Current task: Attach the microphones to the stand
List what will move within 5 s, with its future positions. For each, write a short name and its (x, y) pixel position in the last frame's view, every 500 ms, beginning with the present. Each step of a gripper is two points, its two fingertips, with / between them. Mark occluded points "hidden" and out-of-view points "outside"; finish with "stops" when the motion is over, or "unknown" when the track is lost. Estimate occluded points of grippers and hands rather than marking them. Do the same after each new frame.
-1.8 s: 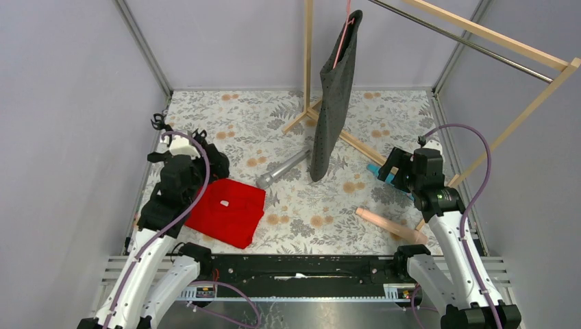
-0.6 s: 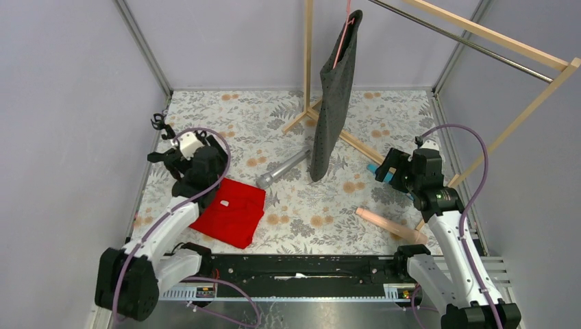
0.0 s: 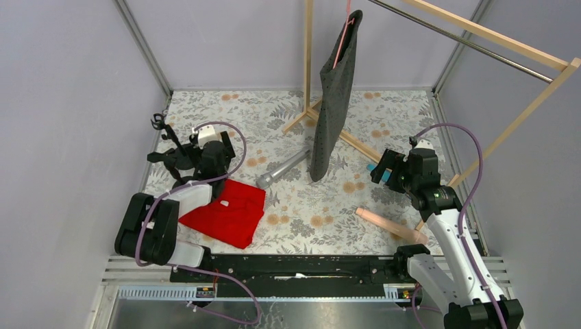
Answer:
black microphone stand: (211, 157) (211, 153) (214, 145) (220, 139) (244, 145) (272, 182) (283, 206) stops
robot's left gripper: (200, 151)/(223, 143) (202, 143)/(220, 138) (210, 133)/(214, 133) (220, 133)/(222, 133) (237, 129)/(239, 129) (280, 178)/(282, 180) (288, 202)/(289, 204) (284, 201)/(285, 202) stops
robot's right gripper: (372, 173)/(396, 181) (371, 173)/(395, 181) (370, 174)/(395, 181) (370, 174)/(395, 181) (372, 172)/(397, 180) (373, 170)/(398, 177) (356, 168)/(376, 169) (355, 172)/(377, 177) (373, 173)/(391, 194) (383, 169)/(390, 192) (391, 166)/(396, 190)

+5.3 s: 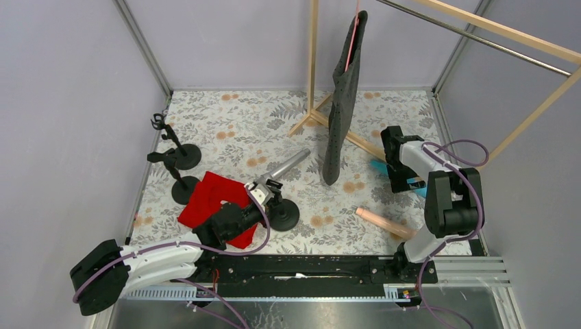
blue microphone: (401, 181) (398, 182) (388, 182) (365, 180) (362, 176) (363, 175) (369, 175) (377, 171) (389, 161) (386, 166) (385, 168)
black microphone stand: (281, 206) (281, 206) (281, 207) (281, 208) (281, 208) (281, 208) (283, 209) (287, 211) (299, 217) (310, 221) (310, 221)
robot's left gripper: (283, 200)/(285, 202) (283, 200)/(284, 202) (282, 202)/(284, 204) (283, 202)/(284, 204) (283, 202)/(284, 204) (283, 202)/(284, 204) (284, 202)/(285, 204) (291, 206)/(292, 208) (305, 212)/(306, 214) (313, 212)/(316, 222) (309, 202)/(322, 223)
robot's right gripper: (396, 169)/(401, 191) (396, 174)/(401, 191) (392, 179)/(396, 187) (358, 178)/(365, 182) (354, 172)/(373, 178) (359, 169)/(377, 176) (363, 169)/(376, 173) (375, 163)/(384, 167) (392, 147)/(402, 150) (382, 154)/(392, 157) (382, 154)/(392, 157)

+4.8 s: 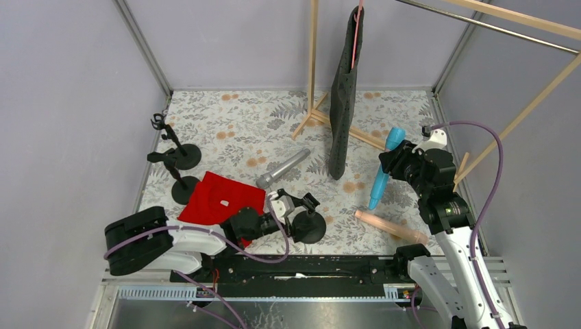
blue microphone: (385, 168) (386, 169) (386, 169) (388, 169) (388, 167) (374, 157) (340, 154) (311, 159) (296, 165) (296, 171) (296, 177)
black microphone stand: (310, 221) (310, 221) (311, 221) (310, 223) (297, 217) (294, 214) stops
robot's left gripper: (310, 202)/(319, 224) (311, 203)/(325, 219) (315, 200)/(325, 209) (317, 207)/(321, 212) (311, 209)/(315, 215) (311, 209)/(314, 215) (309, 210)/(312, 217) stops
robot's right gripper: (382, 154)/(392, 157) (382, 154)/(392, 157) (383, 155)/(393, 157) (384, 154)/(394, 156) (382, 154)/(392, 154) (368, 148)/(376, 144) (329, 147)/(336, 141) (292, 154)/(299, 146) (285, 158)/(292, 150) (284, 161)/(291, 154) (291, 166)/(299, 162)

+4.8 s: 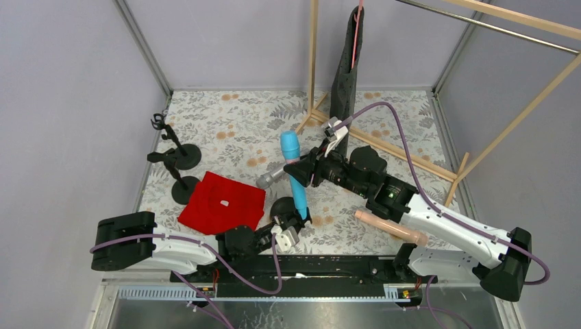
blue microphone: (296, 175) (296, 180) (295, 186) (297, 189) (306, 189) (303, 191) (302, 196) (301, 200) (301, 203) (302, 207) (300, 210)
robot's right gripper: (285, 166)/(292, 160) (295, 166)/(302, 163) (282, 179)/(290, 172) (282, 183)/(290, 176) (294, 181)/(303, 176) (293, 184)/(301, 178) (292, 192)/(299, 186) (289, 195)/(297, 189) (289, 198)/(297, 192) (290, 204)/(297, 197) (289, 207)/(297, 200)

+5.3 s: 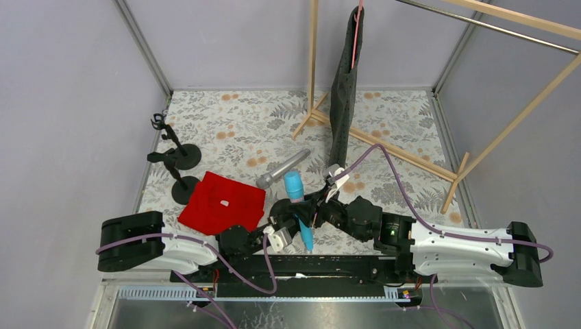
blue microphone: (300, 212) (300, 213) (301, 213) (299, 203) (293, 186) (277, 152) (270, 112) (263, 90) (257, 78) (265, 82) (267, 85)
black microphone stand: (290, 216) (290, 216) (290, 216) (289, 215) (287, 209) (280, 184) (282, 145) (274, 122) (267, 109) (270, 113) (272, 114)
silver microphone: (282, 169) (282, 169) (282, 169) (282, 169) (282, 169) (282, 169) hidden hidden (270, 148) stops
robot's left gripper: (304, 210)/(308, 217) (304, 209)/(307, 215) (304, 209)/(308, 216) (302, 204)/(306, 211) (298, 191)/(303, 196) (280, 160)/(286, 162) (278, 120)/(284, 121) (270, 91)/(275, 92) (262, 88)/(267, 89) (264, 91)/(274, 93) (258, 100)/(275, 103)
robot's right gripper: (289, 208)/(297, 201) (288, 209)/(296, 202) (290, 209)/(298, 202) (289, 216)/(305, 199) (308, 212)/(324, 198) (319, 214)/(336, 204) (323, 215)/(340, 206) (325, 219)/(343, 210) (330, 215)/(349, 208) stops

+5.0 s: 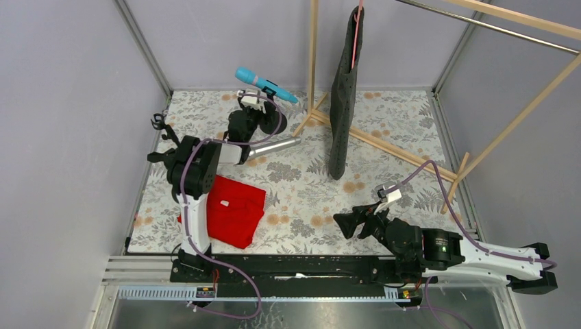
silver microphone: (270, 148) (270, 148) (270, 148) (270, 148) (270, 148) (270, 148) (273, 152) (281, 170) (293, 186) stops
robot's left gripper: (259, 100)/(275, 103) (254, 98)/(274, 102) (243, 125)/(264, 121) (237, 137)/(257, 126) (247, 142)/(270, 138) (263, 138)/(284, 144) (268, 145)/(286, 153) (291, 161)/(303, 167) (302, 175)/(309, 179) (300, 167)/(308, 169) (302, 170)/(308, 171)
robot's right gripper: (334, 215)/(352, 208) (337, 218)/(356, 212) (337, 218)/(355, 214) (334, 221)/(353, 217) (330, 223)/(348, 220) (328, 226)/(347, 222) (326, 228)/(344, 224) (325, 229)/(343, 225) (327, 228)/(345, 225) (326, 226)/(344, 223) (311, 212)/(328, 208)

